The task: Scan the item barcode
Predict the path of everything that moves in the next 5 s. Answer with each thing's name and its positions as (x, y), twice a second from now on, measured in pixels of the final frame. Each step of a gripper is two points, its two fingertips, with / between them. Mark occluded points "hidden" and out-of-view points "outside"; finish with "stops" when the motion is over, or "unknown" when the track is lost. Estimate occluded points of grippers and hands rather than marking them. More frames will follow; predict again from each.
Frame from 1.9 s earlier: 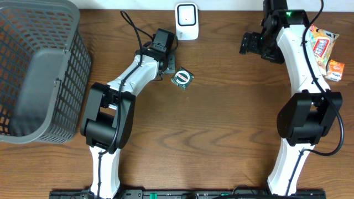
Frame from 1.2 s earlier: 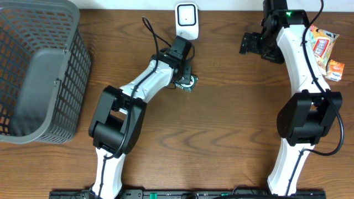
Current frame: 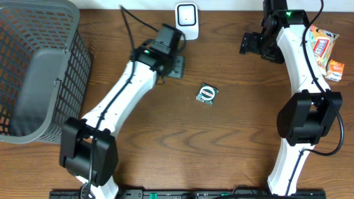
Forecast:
left gripper: (180, 76)/(161, 72) (148, 71)/(129, 71) (138, 82)/(121, 83) stops
right gripper: (242, 53)/(265, 59) (242, 53)/(265, 59) (242, 53)/(265, 59) (233, 49)/(256, 58) (224, 45)/(247, 57) (212, 57)/(236, 61) (200, 66)/(215, 69) (191, 72)/(200, 74) (188, 69)/(196, 73) (190, 73)/(198, 78) (197, 87)/(206, 94)

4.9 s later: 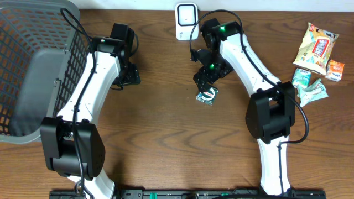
right gripper: (197, 86)/(206, 92) (197, 92)/(206, 99) (205, 94)/(215, 102) (213, 96)/(223, 105) (212, 93)/(222, 100) (202, 95)/(213, 102) (203, 96)/(214, 103) (208, 100)/(219, 107) (207, 99)/(218, 107) (204, 103)/(215, 111) (201, 104)/(212, 112)

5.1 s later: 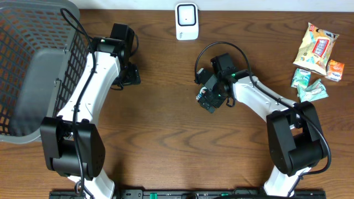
small dark green box with round white label: (207, 94) (207, 94) (207, 94) (207, 94) (207, 94) (208, 93) (208, 90) (208, 85) (217, 89) (225, 95) (226, 96)
right gripper: (200, 103)/(212, 112) (201, 103)/(213, 111) (204, 102)/(216, 110) (203, 101)/(215, 108) (203, 99)/(215, 107) (205, 99)/(217, 107) (206, 97)/(218, 104) (207, 92)/(220, 100) (211, 92)/(223, 101) (215, 94)/(229, 97) (213, 92)/(232, 93)

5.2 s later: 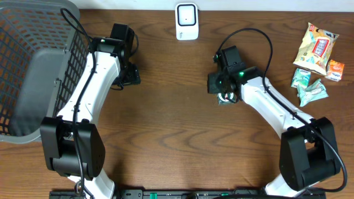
small dark green box with round white label: (226, 96) (226, 96) (235, 102) (241, 107) (241, 107) (241, 107) (240, 107) (237, 108) (233, 105) (220, 78) (206, 52)
right gripper: (211, 91)/(232, 92) (210, 90)/(231, 91) (218, 99)/(239, 100) (225, 104)/(246, 104) (232, 101)/(250, 100) (234, 106)/(250, 105) (232, 110)/(247, 110) (229, 110)/(244, 109) (226, 106)/(240, 105) (213, 77)/(226, 80) (195, 34)/(203, 43)

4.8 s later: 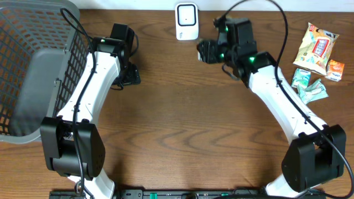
small dark green box with round white label: (206, 52) hidden hidden hidden hidden hidden (278, 37) (291, 55) (293, 59) hidden (293, 59)
right gripper: (200, 48)/(209, 56) (188, 14)/(195, 24) (183, 6)/(190, 13) (183, 7)/(190, 13) (186, 11)/(193, 18) (224, 10)/(232, 17) (270, 35)/(284, 38) (283, 44)/(301, 47) (283, 44)/(300, 46) (257, 89)/(273, 90) (249, 117)/(267, 118)

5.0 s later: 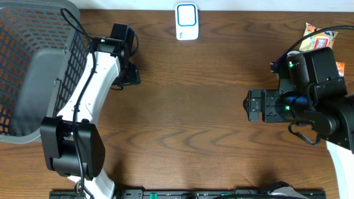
right gripper: (249, 117)/(267, 118) (249, 117)/(267, 119) (250, 120)/(268, 122) (254, 131)/(275, 132) (252, 121)/(286, 115) (242, 117)/(274, 113) (243, 116)/(275, 112) (247, 116)/(281, 111) (251, 114)/(286, 109) (248, 113)/(282, 107) (246, 116)/(278, 110)

